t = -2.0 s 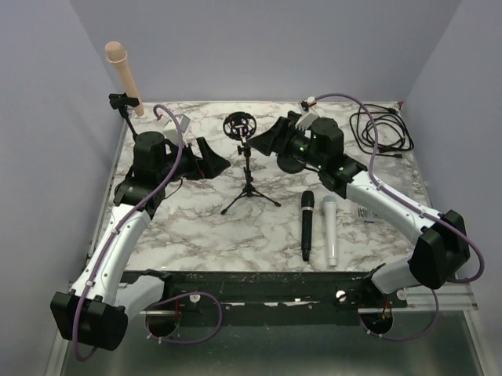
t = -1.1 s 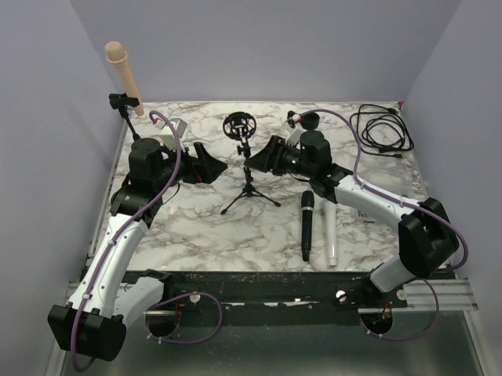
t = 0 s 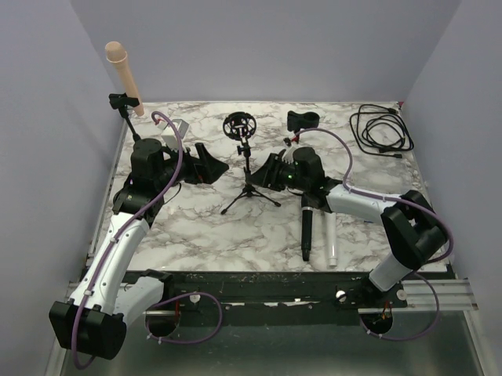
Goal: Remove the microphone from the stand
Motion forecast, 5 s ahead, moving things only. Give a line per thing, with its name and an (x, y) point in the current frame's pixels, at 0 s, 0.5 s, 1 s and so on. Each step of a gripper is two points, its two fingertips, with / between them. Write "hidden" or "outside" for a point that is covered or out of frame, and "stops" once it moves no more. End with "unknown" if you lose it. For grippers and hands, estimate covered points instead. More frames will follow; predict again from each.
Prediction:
black tripod stand with shock mount: (246, 161) (246, 161) (245, 160) (244, 161) (245, 168) (244, 168) (244, 168) (244, 159) (244, 148) (243, 143) (242, 142)
robot's left gripper: (207, 162)/(227, 165) (208, 162)/(228, 164) (208, 161)/(228, 164) (205, 161)/(225, 164) (202, 161)/(223, 164) (202, 161)/(223, 164) (200, 160)/(221, 163) (199, 160)/(220, 163) (199, 160)/(220, 163) (198, 160)/(220, 163) (183, 157)/(208, 157)
robot's right gripper: (247, 180)/(254, 183) (243, 182)/(249, 183) (243, 181)/(249, 181) (244, 180)/(251, 178) (239, 184)/(258, 177) (237, 176)/(261, 169) (243, 199)/(265, 193) (236, 193)/(255, 190) (244, 169)/(261, 169) (240, 169)/(258, 167) (228, 154)/(253, 151)

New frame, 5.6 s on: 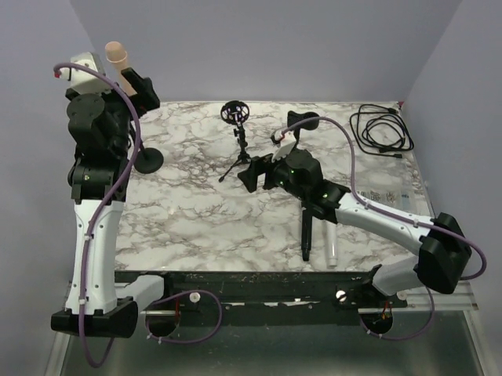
beige microphone: (125, 77) (126, 77) (127, 77) hidden (139, 93) (185, 118) (221, 134) (238, 138) (246, 142) (256, 149) (265, 156)
black round-base stand with spring clip: (137, 134) (137, 134) (138, 134) (141, 139) (150, 150) (184, 171) (207, 184) (229, 190) (247, 196) (248, 198) (250, 200)
robot's left gripper: (112, 90)/(147, 79) (99, 74)/(132, 62) (99, 76)/(131, 66) (113, 88)/(127, 85) (134, 101)/(145, 100) (166, 123)/(178, 124) (224, 141)/(235, 144) (233, 140)/(244, 143) (241, 146)/(261, 152) (241, 158)/(270, 175) (217, 169)/(245, 188)
robot's right gripper: (239, 174)/(261, 164) (257, 177)/(279, 166) (262, 179)/(285, 169) (265, 181)/(288, 172) (264, 182)/(287, 173) (264, 182)/(287, 174) (269, 180)/(292, 173) (272, 180)/(296, 173) (271, 180)/(295, 173) (260, 194)/(279, 176) (253, 176)/(271, 160)

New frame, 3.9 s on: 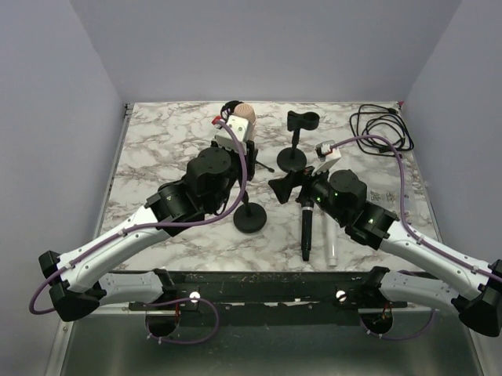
beige microphone: (244, 140) (253, 147) (263, 154) (270, 159) (267, 155) (268, 155) (268, 158) (267, 160) (276, 154) (322, 142) (319, 144)
black round-base stand with spring clip: (247, 196) (248, 198) (249, 200) (250, 201) (249, 200) (248, 201) (247, 203) (247, 202) (247, 201) (248, 200) (236, 195)
robot's left gripper: (243, 145)/(255, 148) (240, 155)/(270, 169) (227, 167)/(254, 188) (205, 172)/(233, 184) (230, 173)/(246, 201) (227, 154)/(239, 188) (242, 160)/(244, 192) (246, 173)/(246, 176) (245, 171)/(245, 176) (246, 168)/(247, 174) (243, 176)/(247, 182)
robot's right gripper: (270, 180)/(295, 173) (262, 195)/(282, 179) (255, 180)/(273, 163) (254, 170)/(262, 162) (248, 172)/(252, 161) (256, 178)/(255, 167) (256, 180)/(255, 169) (255, 181)/(254, 169) (261, 171)/(264, 161) (298, 150)/(306, 139) (293, 152)/(301, 143)

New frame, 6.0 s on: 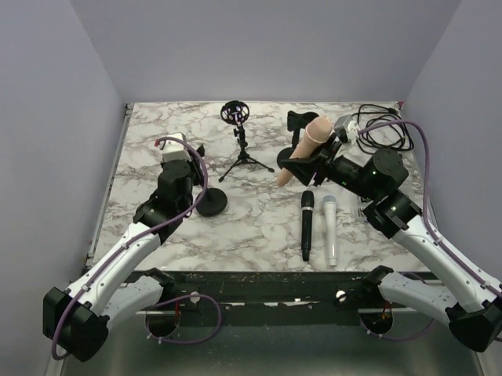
beige microphone: (305, 150) (280, 177) (279, 199) (280, 215) (284, 220) (287, 223) (285, 222) stops
black round-base stand with spring clip: (206, 183) (191, 155) (194, 148) (196, 155) stops
robot's left gripper: (189, 161)/(196, 159) (173, 127)/(181, 126) (180, 124)/(188, 122) (173, 128)/(197, 122) (159, 117)/(189, 107) (154, 127)/(187, 123) (150, 126)/(185, 124) (150, 127)/(184, 125) (151, 128)/(185, 125) (158, 129)/(192, 128) (163, 142)/(195, 144)
robot's right gripper: (282, 161)/(288, 153) (263, 186)/(269, 183) (265, 204)/(271, 204) (269, 222)/(275, 223) (273, 228)/(281, 229) (278, 228)/(287, 229) (277, 226)/(286, 228) (274, 225)/(287, 228) (273, 223)/(289, 225) (276, 205)/(295, 206) (302, 181)/(327, 181)

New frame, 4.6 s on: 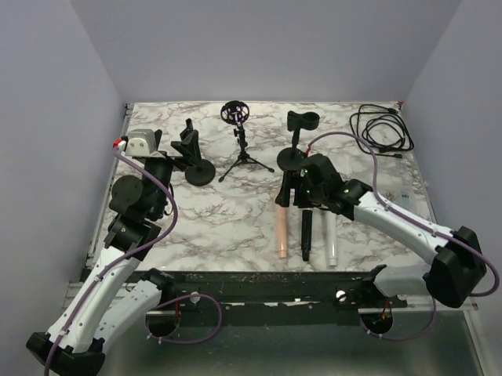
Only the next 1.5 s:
robot's left gripper: (161, 129)/(195, 130) (162, 148)/(194, 152) (164, 182)/(191, 194) (174, 188)/(200, 199)
robot's right gripper: (277, 200)/(298, 201) (311, 181)/(335, 181) (350, 191)/(369, 192) (365, 195)/(379, 201)

